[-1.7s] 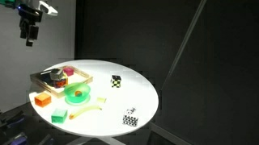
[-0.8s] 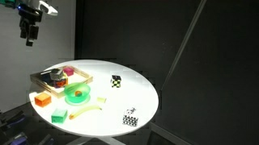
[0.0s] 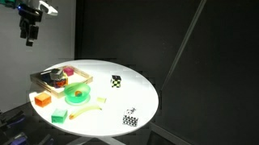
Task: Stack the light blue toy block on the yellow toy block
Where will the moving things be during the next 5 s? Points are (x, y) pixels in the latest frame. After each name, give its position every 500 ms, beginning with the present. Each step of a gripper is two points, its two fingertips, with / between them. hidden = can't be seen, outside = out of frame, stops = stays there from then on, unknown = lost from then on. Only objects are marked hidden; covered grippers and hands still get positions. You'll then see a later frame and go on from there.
gripper: (28, 46)/(23, 39) (28, 46)/(23, 39) (29, 46)/(24, 39) (40, 46)/(34, 40) (54, 47)/(47, 42) (61, 52)/(53, 46) (63, 56)/(53, 51) (62, 60)/(48, 56) (61, 62)/(47, 59) (61, 62)/(47, 59) (63, 65)/(49, 63)

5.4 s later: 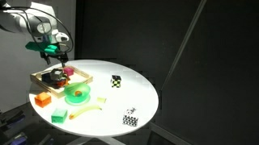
gray toy block: (57, 75) (57, 75) (57, 75) (57, 75) (57, 75) (57, 74) (58, 73) (60, 71) (62, 71) (71, 75) (78, 79)
gripper: (63, 67)/(50, 64) (64, 69)/(50, 66) (63, 71)/(50, 68) (63, 72)/(50, 69) (63, 73)/(50, 71) (61, 75)/(52, 73) (62, 73)/(54, 71) (65, 70)/(57, 68) (67, 71)/(60, 69) (75, 76)/(69, 73) (80, 81)/(75, 77)

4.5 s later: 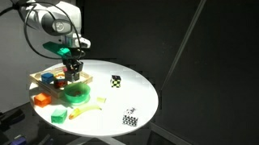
gray toy block: (72, 75) (79, 80) (85, 84) (92, 85) (95, 85) (95, 86) (97, 86) (100, 86) (103, 86) stops
gripper: (76, 76)/(70, 73) (81, 82)/(76, 78) (88, 85)/(84, 80) (94, 87)/(92, 83) (96, 87)/(94, 82) (96, 87)/(94, 82) (98, 88)/(97, 83) (100, 88)/(100, 83) (104, 87)/(104, 83) (105, 89)/(105, 85) (104, 90)/(104, 86)

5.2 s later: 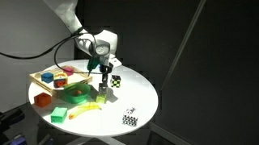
gripper: (104, 90)/(104, 86) (104, 91)/(104, 86) (104, 91)/(104, 87) (104, 91)/(104, 84) (104, 90)/(104, 83) (106, 86)/(103, 78) (104, 83)/(100, 76) (102, 80)/(96, 74) (97, 76)/(88, 69) (91, 72)/(80, 65) (82, 66)/(70, 59)

